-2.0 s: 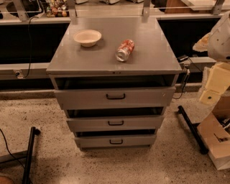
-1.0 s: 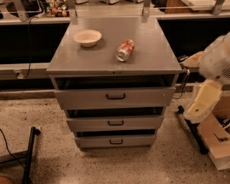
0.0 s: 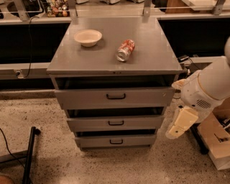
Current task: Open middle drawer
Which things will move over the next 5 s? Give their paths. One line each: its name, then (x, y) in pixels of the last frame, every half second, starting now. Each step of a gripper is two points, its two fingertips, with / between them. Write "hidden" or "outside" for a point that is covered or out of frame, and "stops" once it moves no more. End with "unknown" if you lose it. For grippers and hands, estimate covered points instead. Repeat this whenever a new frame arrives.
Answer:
robot gripper: (172, 85)/(168, 137) (175, 92)/(168, 142) (178, 98)/(167, 147) (164, 99)/(155, 143) (147, 102)/(140, 142) (135, 104)/(129, 141) (130, 106)/(122, 140) (130, 109)/(124, 143) (130, 110)/(126, 145) (132, 111)/(130, 145) (135, 111)/(134, 144)

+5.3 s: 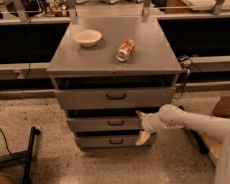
gray drawer with black handle: (115, 120) (115, 120) (115, 120) (115, 120) (115, 120) (116, 124) (116, 125) stops
robot gripper: (136, 111)/(137, 144) (140, 110)/(139, 140) (143, 108)/(140, 136) (143, 111)/(140, 134) (142, 113)/(140, 133) (141, 119)/(140, 134) (141, 122)/(140, 137) (142, 114)/(141, 141) (143, 112)/(142, 143) (143, 118)/(143, 144) (143, 124)/(143, 144)

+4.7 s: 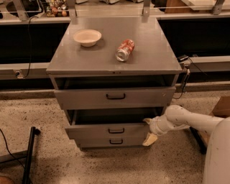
gray drawer with black handle: (116, 124) (116, 127) (116, 131) stops
robot gripper: (143, 120)/(143, 145) (142, 126)/(143, 144) (142, 136)/(144, 146) (138, 125)/(148, 149) (138, 118)/(152, 153) (137, 120)/(150, 149) (138, 125)/(144, 139) (139, 127)/(141, 131) (138, 129)/(140, 131) (137, 130)/(138, 132) (136, 130)/(137, 132)

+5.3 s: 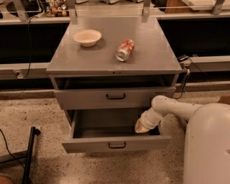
gray drawer with black handle: (116, 132) (117, 132) (117, 134) (117, 135) (117, 136) (117, 137) stops
robot gripper: (135, 130)/(137, 132) (137, 133)/(139, 135) (141, 136)/(143, 138) (145, 139)/(146, 141) (146, 140)/(148, 143) (147, 141)/(148, 144) (145, 139)/(147, 142) (142, 137)/(144, 139) (140, 137)/(142, 139) (142, 140)/(143, 143) (144, 144)/(146, 146)

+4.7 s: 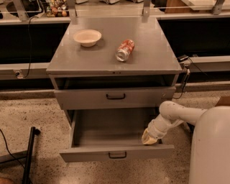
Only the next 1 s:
robot gripper: (142, 141)/(144, 144) (145, 145)/(147, 147) (147, 148)/(149, 151)

